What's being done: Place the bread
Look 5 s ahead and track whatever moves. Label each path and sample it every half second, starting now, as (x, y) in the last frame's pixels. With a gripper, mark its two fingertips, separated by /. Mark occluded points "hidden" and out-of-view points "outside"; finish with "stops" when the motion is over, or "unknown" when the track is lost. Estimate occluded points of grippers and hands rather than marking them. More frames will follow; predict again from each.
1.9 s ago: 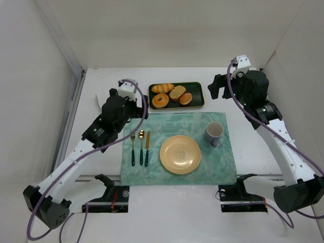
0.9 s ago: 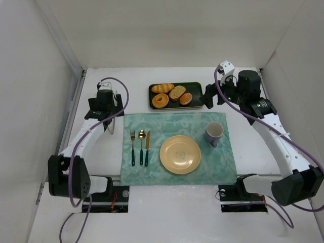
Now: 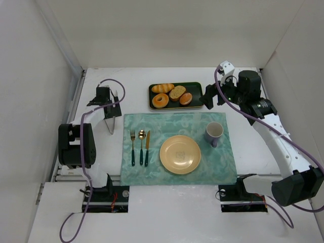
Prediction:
metal tongs: (109, 111) (109, 111) (109, 111) (110, 112) (115, 104) (136, 95) (149, 94) (149, 97) (148, 100) (147, 103) (147, 106)
robot's left gripper: (101, 117)/(117, 115) (102, 120)/(117, 117) (104, 121)/(117, 118) (109, 119)/(114, 118) (110, 106)/(116, 105) (134, 99)/(140, 99) (147, 100)/(153, 102) (143, 102)/(149, 104) (142, 103)/(149, 105) (143, 106)/(149, 108) (144, 110)/(148, 111)
robot's right gripper: (200, 98)/(214, 88) (200, 98)/(214, 88) (200, 98)/(214, 88) (201, 98)/(215, 87) (201, 97)/(216, 87) (203, 96)/(218, 86) (205, 94)/(221, 85) stops

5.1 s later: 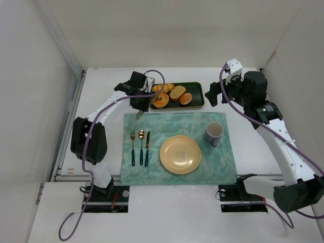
bagel: (160, 101) (163, 98) (173, 96) (185, 130) (183, 153) stops
metal tongs: (147, 106) (148, 102) (153, 102) (163, 133) (161, 153) (162, 152) (159, 138) (132, 102) (100, 103) (105, 107) (108, 112)
robot's left gripper: (144, 110)/(148, 111) (144, 103)/(148, 104) (150, 105)/(153, 107) (156, 140)/(159, 142) (157, 155)/(161, 158) (155, 155)/(162, 159) (157, 144)/(163, 147) (128, 111)/(135, 111) (101, 107)/(107, 106) (102, 113)/(110, 112) (103, 120)/(115, 118)

